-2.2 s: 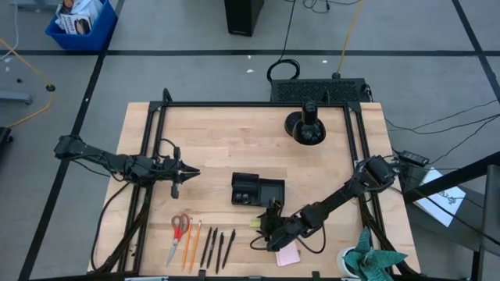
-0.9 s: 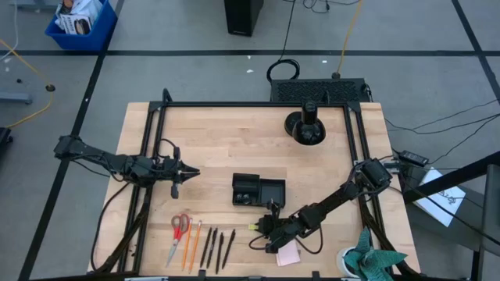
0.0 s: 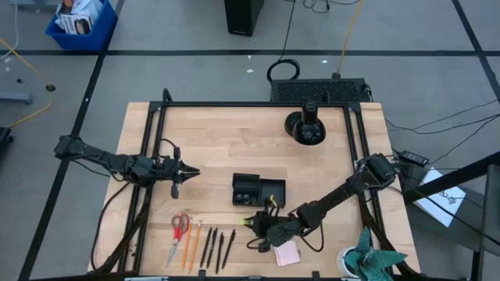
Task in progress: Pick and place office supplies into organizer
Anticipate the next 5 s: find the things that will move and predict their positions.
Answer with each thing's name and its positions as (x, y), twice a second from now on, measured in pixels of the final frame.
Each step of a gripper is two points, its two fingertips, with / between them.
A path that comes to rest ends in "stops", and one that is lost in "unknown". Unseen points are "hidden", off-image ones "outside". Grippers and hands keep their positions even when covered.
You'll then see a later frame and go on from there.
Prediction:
yellow-green eraser: (244, 222) (241, 198) stops
robot's right gripper: (243, 222)/(244, 218) (242, 200)/(243, 197) (244, 200)/(244, 197) (245, 202)/(245, 199) (244, 202)/(245, 196) (242, 202)/(243, 196) (248, 210)/(248, 204) (263, 208)/(263, 208) (277, 195)/(277, 195) (288, 178)/(288, 178) (304, 166)/(304, 166)

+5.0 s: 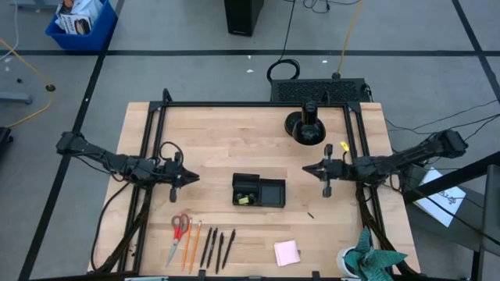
orange pencil: (195, 246) (195, 246) (195, 246) (195, 246) (195, 246) (195, 246) (195, 246) (195, 246) (192, 245) (204, 241) hidden
robot's left gripper: (200, 177)/(200, 179) (201, 182)/(201, 184) (197, 220)/(198, 222) (202, 233)/(204, 234) (199, 230)/(203, 233) (197, 229)/(205, 233) (197, 230)/(204, 233) (194, 230)/(201, 234) (198, 231)/(200, 233) (213, 227)/(213, 228) (218, 221)/(218, 221)

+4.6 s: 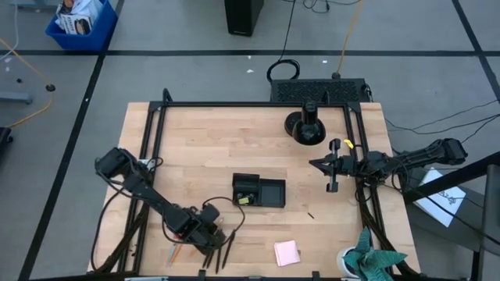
orange pencil: (207, 240) hidden (222, 211) (247, 180) (252, 174) (252, 176) stops
robot's left gripper: (215, 225)/(215, 226) (220, 219)/(220, 219) (239, 199)/(239, 200) (262, 178)/(262, 179) (259, 170)/(259, 171) (257, 170)/(257, 170) (258, 175)/(258, 175) (257, 175)/(257, 176) (256, 175)/(256, 177) (256, 177)/(256, 179) (255, 172)/(256, 179)

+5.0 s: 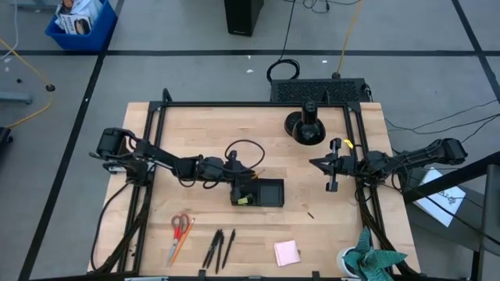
orange pencil: (182, 242) (182, 242) (182, 242) (182, 242) (182, 242) (182, 242) (182, 242) (182, 242) (184, 242) (193, 235) (212, 218)
robot's left gripper: (255, 172)/(256, 179) (221, 181)/(225, 188) (199, 217)/(204, 222) (192, 218)/(198, 223) (191, 223)/(197, 227) (191, 228)/(196, 232) (188, 232)/(193, 237) (189, 231)/(194, 236) (193, 232)/(195, 236) (203, 229)/(203, 230) (220, 210)/(220, 210)

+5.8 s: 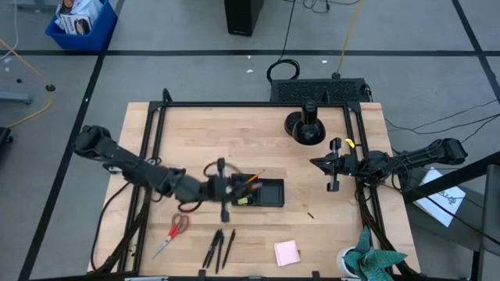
orange pencil: (244, 190) (248, 173) (248, 172) (251, 177) stops
robot's left gripper: (253, 185)/(253, 186) (254, 167)/(254, 168) (255, 167)/(255, 167) (258, 172)/(258, 173) (258, 174)/(258, 176) (256, 173)/(257, 177) (255, 169)/(256, 177) (220, 177)/(223, 183) (197, 217)/(200, 221) (183, 224)/(186, 227) (186, 219)/(191, 225)

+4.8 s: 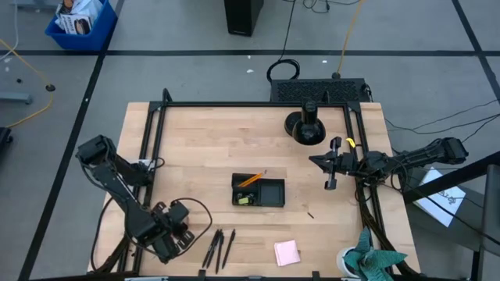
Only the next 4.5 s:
red-handled scissors: (173, 233) (173, 233) (173, 233) (173, 233) (173, 233) (174, 232) (178, 230) (195, 219) (200, 215) hidden
robot's left gripper: (183, 220)/(188, 225) (182, 221)/(187, 227) (178, 221)/(184, 227) (179, 222)/(184, 228) (176, 221)/(182, 227) (178, 222)/(181, 225) (186, 220)/(188, 222) (204, 214)/(204, 214) (214, 205)/(215, 206) (215, 207)/(217, 215)

